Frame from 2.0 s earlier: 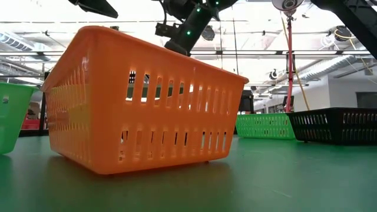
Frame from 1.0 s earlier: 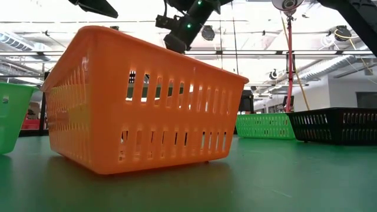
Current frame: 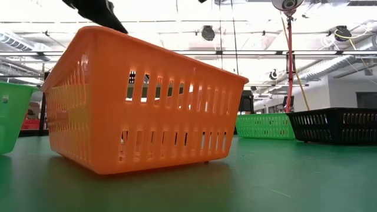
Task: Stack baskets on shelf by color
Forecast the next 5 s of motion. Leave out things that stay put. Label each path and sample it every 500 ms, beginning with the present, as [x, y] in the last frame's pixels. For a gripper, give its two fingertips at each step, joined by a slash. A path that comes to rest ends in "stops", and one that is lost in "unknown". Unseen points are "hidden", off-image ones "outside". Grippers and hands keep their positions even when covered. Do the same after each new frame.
black plastic basket: hidden hidden hidden hidden hidden hidden hidden [141, 16] [131, 30] [130, 47] [128, 53]
robot's left gripper: [129, 34]/[127, 33] [125, 89]/[120, 91] [123, 111]/[115, 114] [135, 110]/[117, 118] [131, 121]/[126, 123] [128, 95]/[127, 95] [148, 6]/[147, 6] [144, 3]/[144, 3] [132, 26]/[132, 26] [135, 44]/[135, 44] [135, 47]/[135, 47]
robot's right gripper: outside/[205, 3] [255, 14]/[248, 20] outside/[265, 5] stops

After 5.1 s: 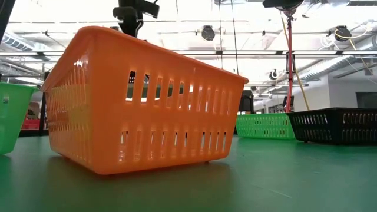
black plastic basket: [128, 54] [126, 61] [125, 69] [124, 73] stops
robot's left gripper: [134, 49]/[134, 49] [127, 60]/[126, 61] [126, 61]/[126, 61] [127, 58]/[124, 59] [114, 23]/[115, 22] outside [140, 29]/[140, 29] [144, 31]/[144, 31] [144, 31]/[144, 31] [144, 31]/[144, 31] [147, 28]/[148, 27]
robot's right gripper: outside/[265, 4] outside/[265, 3] outside/[265, 2] outside/[265, 2] outside outside/[262, 6] [266, 50]/[262, 50] [284, 88]/[276, 85] [295, 102]/[287, 98] [299, 111]/[291, 107] [294, 116]/[288, 113]

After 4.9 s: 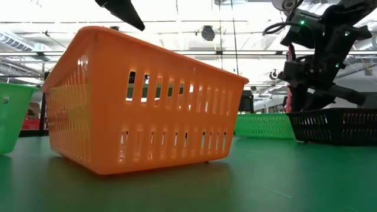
green plastic basket: [265, 126] [263, 121] [259, 92] [255, 71] [252, 77] [249, 78] [244, 62] [206, 30] [145, 2] [110, 1] [102, 5]
robot's left gripper: [145, 30]/[145, 29] [155, 19]/[156, 17] [185, 7]/[188, 4] [216, 23]/[222, 21] [241, 52]/[248, 54] [243, 62]/[245, 65] [239, 60]/[240, 61] [196, 25]/[196, 25] outside outside outside
robot's right gripper: [296, 114]/[290, 111] [279, 110]/[279, 110] [258, 69]/[258, 69] [258, 55]/[258, 56] [255, 68]/[255, 68] [253, 63]/[252, 64] [250, 48]/[247, 51] outside outside outside outside

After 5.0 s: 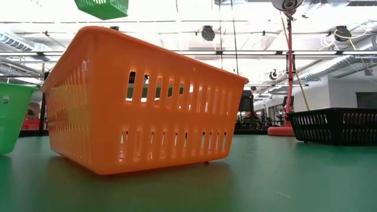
green plastic basket: [102, 5] [98, 20] [95, 32] hidden hidden hidden hidden hidden hidden hidden hidden
robot's left gripper: outside [79, 3]/[79, 3] [79, 28]/[79, 28] [77, 46]/[77, 47] [76, 53]/[75, 53] [77, 58]/[74, 58] [75, 57]/[71, 58] [78, 41]/[77, 40] [96, 31]/[95, 28] [118, 21]/[118, 18] [127, 28]/[128, 24]
robot's right gripper: outside outside outside outside [272, 0]/[260, 1] [273, 1]/[261, 1] [273, 1]/[261, 2] outside/[261, 1] [269, 9]/[258, 15] [286, 0]/[260, 20] outside/[236, 6]

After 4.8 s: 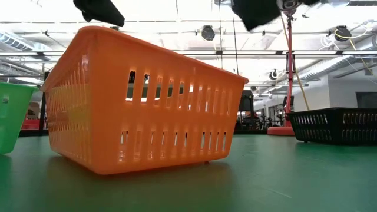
orange plastic basket: [140, 101] [143, 101] [146, 101] [155, 67] [165, 24] [168, 11] [170, 12] [168, 35] [166, 52] [168, 53] [166, 63]
robot's right gripper: outside/[248, 10] [258, 57]/[215, 73] [247, 85]/[232, 88] [224, 41]/[222, 42] [196, 1]/[196, 2] outside outside [175, 38]/[175, 38] [175, 47]/[175, 47] [176, 49]/[176, 49] [176, 55]/[176, 55]

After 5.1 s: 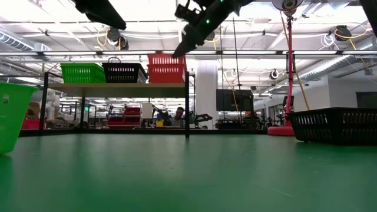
orange plastic basket: [166, 65] [167, 71] stops
green plastic basket: [12, 117] [12, 117] [12, 117] [12, 117] [12, 117] [12, 117] [12, 117] [14, 114] [28, 102] [54, 60] [84, 29]
robot's left gripper: [127, 29]/[127, 26] [128, 28]/[127, 25] [135, 17]/[135, 13] [145, 7]/[146, 3] [131, 23]/[129, 18] [43, 28]/[26, 9] outside outside outside [25, 15]/[24, 15] outside
robot's right gripper: [174, 58]/[175, 57] [172, 48]/[173, 48] [185, 13]/[186, 16] outside/[220, 3] outside/[261, 10] [270, 4]/[261, 13] [269, 1]/[260, 10] outside/[258, 6] stops

